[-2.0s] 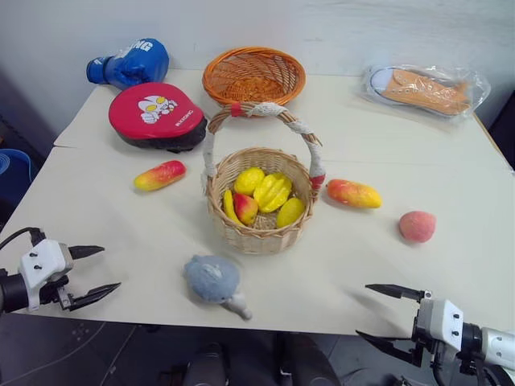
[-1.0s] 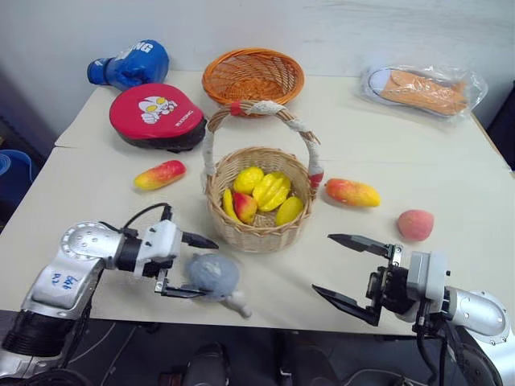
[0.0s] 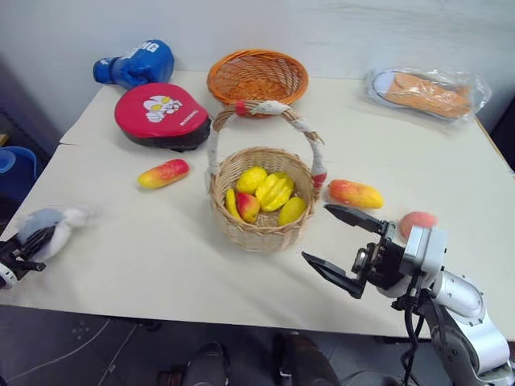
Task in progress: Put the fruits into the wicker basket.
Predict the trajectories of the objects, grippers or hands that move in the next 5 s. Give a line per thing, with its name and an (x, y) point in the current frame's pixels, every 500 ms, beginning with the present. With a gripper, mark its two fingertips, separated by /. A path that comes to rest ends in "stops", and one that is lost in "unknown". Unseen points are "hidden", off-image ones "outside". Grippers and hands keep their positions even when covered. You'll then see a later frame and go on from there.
grey and white plush toy: (50, 231) (37, 232) hidden (34, 235) (34, 235) (34, 235) (34, 235) (34, 235) hidden hidden hidden
red and yellow mango: (161, 175) (161, 175) (161, 175) (162, 175) (173, 176) (229, 197) (248, 196) (250, 216) (250, 216) (246, 216) (245, 216)
orange and yellow mango: (353, 194) (353, 194) (353, 194) (353, 194) (353, 194) (353, 194) (353, 194) (353, 194) (353, 194) (343, 186) (347, 197)
pink peach: (417, 227) (417, 227) (417, 227) (417, 227) (417, 227) (417, 227) (417, 227) (417, 227) (417, 227) (407, 221) (406, 220)
left gripper: (53, 225)/(56, 230) (43, 210)/(46, 214) (127, 164)/(144, 183) (159, 164)/(174, 180) (167, 169)/(180, 181) (225, 183)/(231, 210) (241, 164)/(250, 200) (136, 189)/(146, 220) (168, 187)/(177, 220) (174, 187)/(182, 222) (180, 189)/(187, 224)
right gripper: (323, 206)/(302, 253) (326, 203)/(303, 249) (340, 185)/(311, 227) (349, 191)/(315, 229) (352, 195)/(317, 233) (378, 199)/(343, 232) (390, 199)/(352, 230) (431, 235)/(393, 256) (371, 175)/(348, 199) (356, 181)/(340, 203) (361, 195)/(346, 218)

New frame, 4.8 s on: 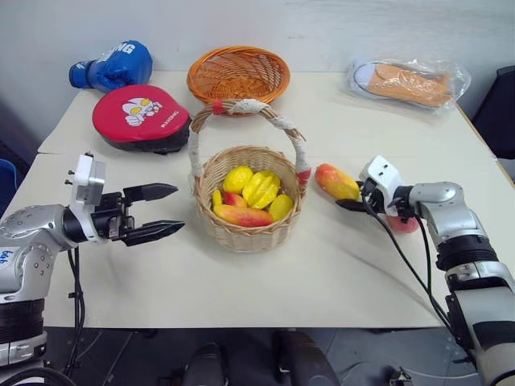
orange and yellow mango: (338, 183) (360, 216) (245, 196) (241, 193) (237, 191) (234, 189) (234, 189) (234, 189) (231, 187) (234, 187) (247, 184)
pink peach: (406, 220) (406, 220) hidden hidden hidden (406, 220) (406, 220) (408, 226) (311, 196) (275, 190) (286, 198)
wicker basket with handle: (251, 191) (251, 191) (251, 191) (251, 191) (251, 191) (251, 191) (251, 191) (251, 191) (251, 191) (256, 190) (265, 189)
left gripper: (179, 189)/(186, 224) (182, 189)/(188, 224) (180, 190)/(187, 225) (198, 193)/(202, 231) (216, 196)/(216, 238) (227, 198)/(226, 241) (227, 202)/(227, 246) (218, 201)/(220, 245) (194, 202)/(201, 241) (181, 199)/(192, 235) (172, 197)/(185, 233)
right gripper: (351, 182)/(336, 202) (377, 215)/(360, 242) (264, 203)/(246, 230) (354, 234)/(325, 256) (444, 265)/(405, 281) (476, 267)/(435, 280) (435, 194)/(400, 200) (416, 209)/(388, 215) (301, 179)/(285, 199) (250, 158)/(235, 191) (285, 184)/(278, 224)

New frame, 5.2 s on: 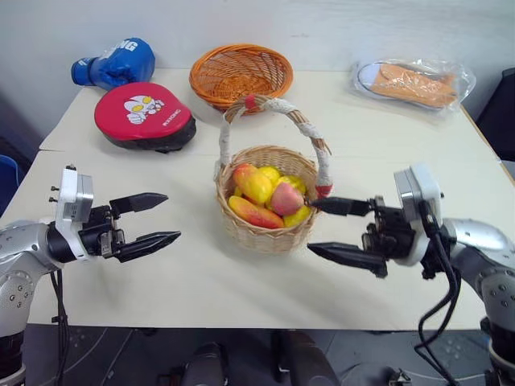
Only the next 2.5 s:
red and yellow mango: (255, 214) (270, 208) (285, 203) (349, 180) (374, 175) (365, 173)
orange and yellow mango: (253, 183) (266, 178) (279, 173) (353, 157) (383, 153) (374, 151)
pink peach: (286, 199) (302, 197) (317, 194) (383, 182) (407, 179) (397, 175)
wicker basket with handle: (270, 189) (288, 185) (306, 180) (375, 167) (400, 165) (391, 162)
left gripper: (168, 197)/(181, 233) (184, 191)/(196, 229) (200, 186)/(211, 224) (227, 185)/(237, 221) (218, 184)/(230, 217) (193, 217)/(207, 249)
right gripper: (307, 203)/(307, 245) (325, 187)/(323, 215) (344, 171)/(339, 184) (413, 156)/(406, 162) (461, 166)/(430, 176) (397, 212)/(375, 242)

